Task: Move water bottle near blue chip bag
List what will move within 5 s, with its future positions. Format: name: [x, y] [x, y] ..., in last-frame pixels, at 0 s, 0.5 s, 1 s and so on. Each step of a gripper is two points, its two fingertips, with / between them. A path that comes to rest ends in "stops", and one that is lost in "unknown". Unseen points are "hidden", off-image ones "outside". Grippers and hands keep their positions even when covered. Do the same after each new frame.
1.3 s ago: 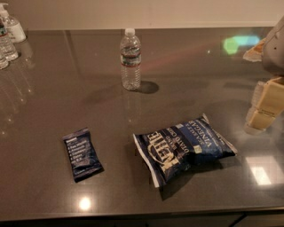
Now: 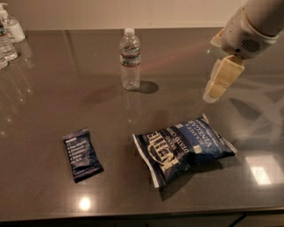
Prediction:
clear plastic water bottle: [131, 61] [131, 61] [131, 61] [131, 61] [131, 61] [131, 61] [130, 60] [130, 59] [133, 58] [138, 58] [143, 57]
robot gripper: [208, 100]/[212, 42] [185, 91]/[196, 40] [168, 80]/[184, 36] [156, 78]/[173, 37] [146, 76]/[162, 38] [137, 74]/[152, 39] [130, 69]/[142, 43] [124, 64]/[132, 47] [125, 62]/[132, 47] [129, 61]/[137, 45] [134, 61]/[142, 43]

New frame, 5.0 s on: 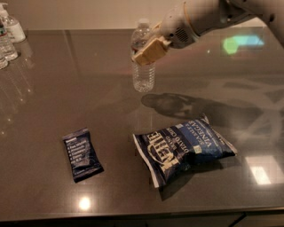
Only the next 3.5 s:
clear plastic water bottle: [143, 57] [154, 68] [163, 82] [169, 92] [171, 98] [170, 98] stops
robot gripper: [134, 61]/[142, 43] [145, 72]/[152, 53] [154, 87]/[161, 66] [159, 97]/[166, 75] [162, 104]/[169, 81] [161, 105]/[168, 82] [160, 106]/[167, 83] [159, 106]/[167, 81]

